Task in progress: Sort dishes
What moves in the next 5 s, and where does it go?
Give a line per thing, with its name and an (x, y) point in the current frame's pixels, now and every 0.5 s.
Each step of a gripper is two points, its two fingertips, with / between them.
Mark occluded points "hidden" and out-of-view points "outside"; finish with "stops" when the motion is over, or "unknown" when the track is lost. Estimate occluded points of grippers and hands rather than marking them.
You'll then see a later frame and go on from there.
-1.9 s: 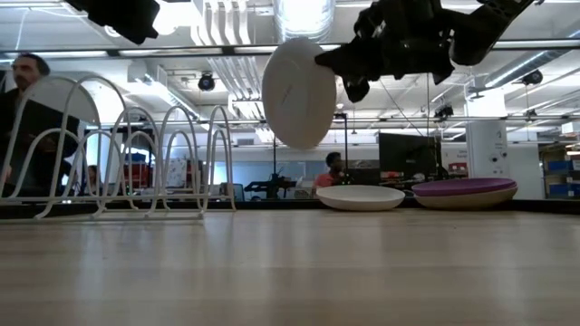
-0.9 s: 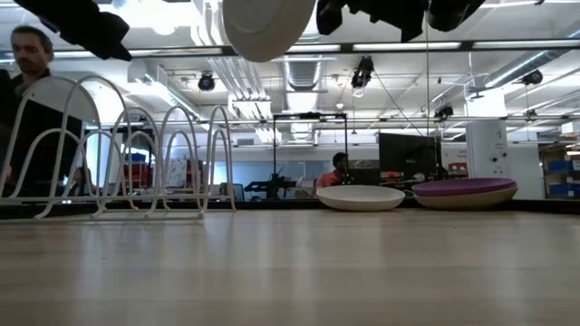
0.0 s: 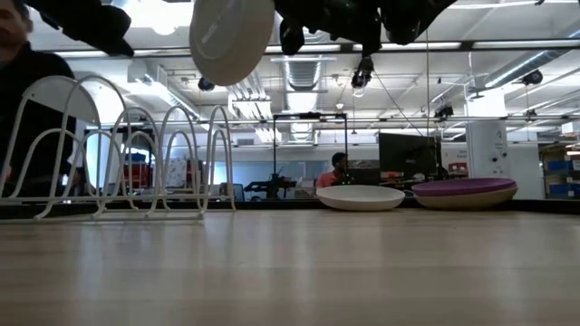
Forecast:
white plate: (232, 26) (232, 27) (235, 41) (238, 45) (234, 35) (235, 24) (248, 20) (255, 24) (245, 38) (234, 44) (239, 35)
left gripper: (127, 54)/(134, 54) (130, 50)/(137, 49) (136, 34)/(141, 33) (136, 34)/(141, 33) (136, 34)/(141, 33) (137, 37)/(142, 35) (148, 25)/(154, 22) (156, 17)/(161, 14) (156, 15)/(161, 12) (155, 13)/(160, 9) (153, 8)/(158, 5)
right gripper: (260, 0)/(263, 0) (260, 0)/(263, 0) (253, 2)/(256, 2) (244, 4)/(247, 4) (243, 1)/(247, 1) (257, 0)/(261, 0) (288, 0)/(291, 0) (298, 0)/(301, 0) (281, 2)/(284, 2) (255, 0)/(258, 0) (245, 0)/(249, 0)

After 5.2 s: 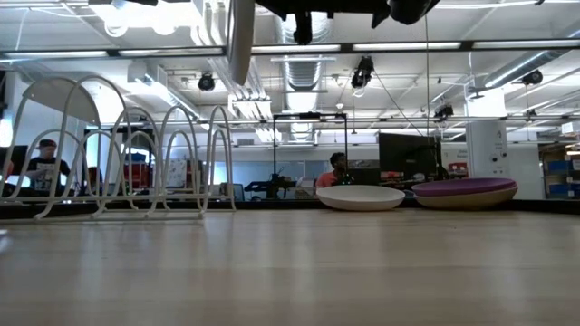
white plate: (241, 32) (221, 41) (212, 46) (210, 51) (209, 53) (209, 53) (205, 72) (199, 97) (196, 132) (193, 160) (192, 162)
left gripper: (152, 6)/(157, 4) (157, 8)/(161, 4) (157, 9)/(165, 5) (137, 15)/(166, 7) stops
right gripper: (241, 0)/(245, 0) (220, 7)/(224, 8) (208, 14)/(211, 17) (203, 24)/(207, 25) (202, 25)/(206, 27) (202, 25)/(206, 27) (196, 47)/(200, 49) (188, 74)/(192, 76) (177, 106)/(182, 107) (170, 134)/(176, 135) (168, 140)/(174, 141)

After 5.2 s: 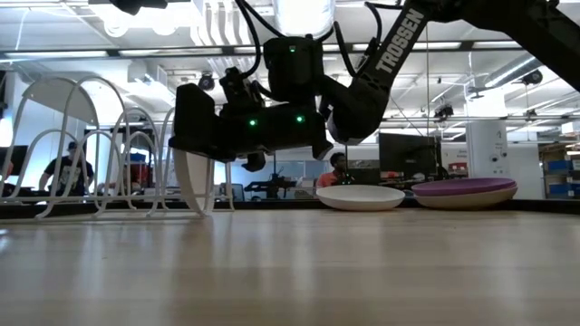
right gripper: (168, 143)/(173, 143) (166, 141)/(175, 142) (161, 137)/(183, 147) (159, 129)/(188, 139) (160, 112)/(190, 122) (168, 70)/(196, 82) (231, 62)/(254, 70) (311, 122)/(327, 126) (344, 174)/(353, 175) (359, 197)/(365, 192) (364, 208)/(369, 199)

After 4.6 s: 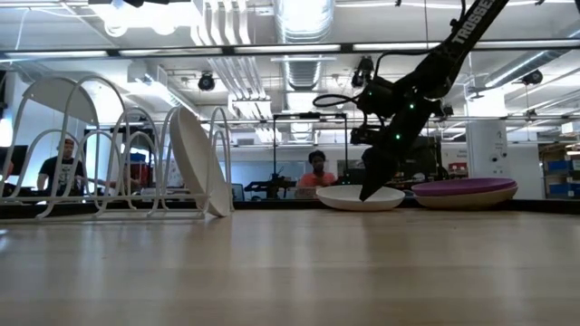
white plate: (361, 197) (361, 197) (362, 197) (368, 192) (331, 124) (295, 56) (251, 41) (208, 26) (181, 34) (158, 43) (153, 55)
right gripper: (362, 201)/(367, 194) (365, 210)/(370, 200) (365, 211)/(368, 205) (361, 194)/(363, 189) (330, 106)/(333, 105) (300, 19)/(304, 20) (252, 10)/(256, 10) (205, 0)/(208, 0) (165, 6)/(169, 7) (131, 13)/(136, 15) (125, 26)/(131, 28)

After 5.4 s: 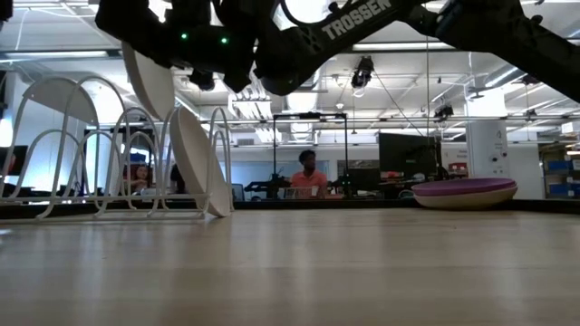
white plate: (148, 66) (150, 83) (150, 103) (149, 123) (148, 134) (146, 146) (145, 152) (145, 156) (145, 156) (146, 158) (150, 159)
right gripper: (121, 37)/(126, 39) (121, 52)/(126, 54) (120, 65)/(125, 67) (118, 78)/(124, 80) (114, 91)/(119, 93) (109, 104)/(115, 106) (106, 120)/(112, 121) (103, 133)/(110, 133) (105, 139)/(112, 139) (102, 139)/(116, 141) (98, 139)/(123, 143)

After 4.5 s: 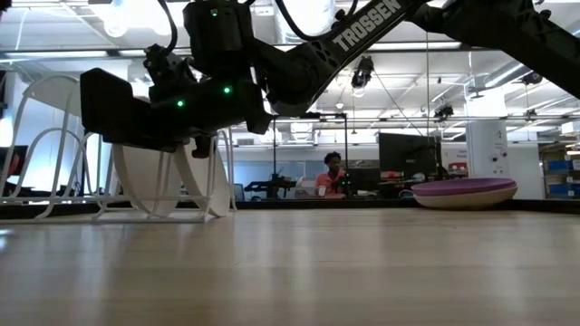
white plate: (199, 162) (201, 162) (204, 162) (205, 162) (211, 162) (214, 162) (216, 162) (217, 162) stops
white plate: (146, 158) (150, 159) (154, 160) (155, 160) (159, 160) (162, 160) (165, 160) (169, 160) stops
white wire dish rack: (112, 154) (113, 154) (114, 154) (114, 154) (116, 153) (118, 153) (121, 153) (124, 152) stops
right gripper: (102, 139)/(116, 140) (98, 139)/(123, 143) (93, 140)/(130, 146) (92, 134)/(131, 141) (97, 126)/(133, 132) (100, 128)/(135, 132) (102, 135)/(137, 135) (106, 142)/(142, 137) (119, 134)/(156, 123) (145, 122)/(176, 110) (217, 103)/(240, 98)

